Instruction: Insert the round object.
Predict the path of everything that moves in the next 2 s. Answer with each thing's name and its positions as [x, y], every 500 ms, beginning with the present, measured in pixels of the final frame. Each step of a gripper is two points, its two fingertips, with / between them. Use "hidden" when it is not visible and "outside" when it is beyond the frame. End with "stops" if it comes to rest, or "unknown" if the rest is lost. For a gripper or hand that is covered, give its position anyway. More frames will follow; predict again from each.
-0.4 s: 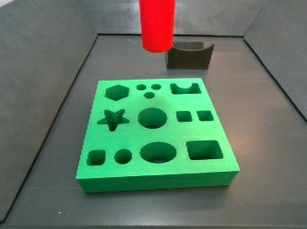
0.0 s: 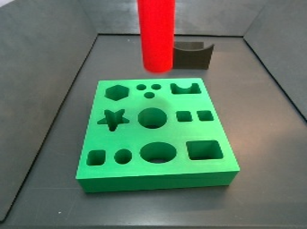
red cylinder: [157, 15] [152, 52] [153, 73] [156, 87] [156, 97]
robot gripper: outside [128, 28]/[173, 25] [132, 54]/[175, 54] [136, 70]/[177, 71] [138, 80]/[177, 81]

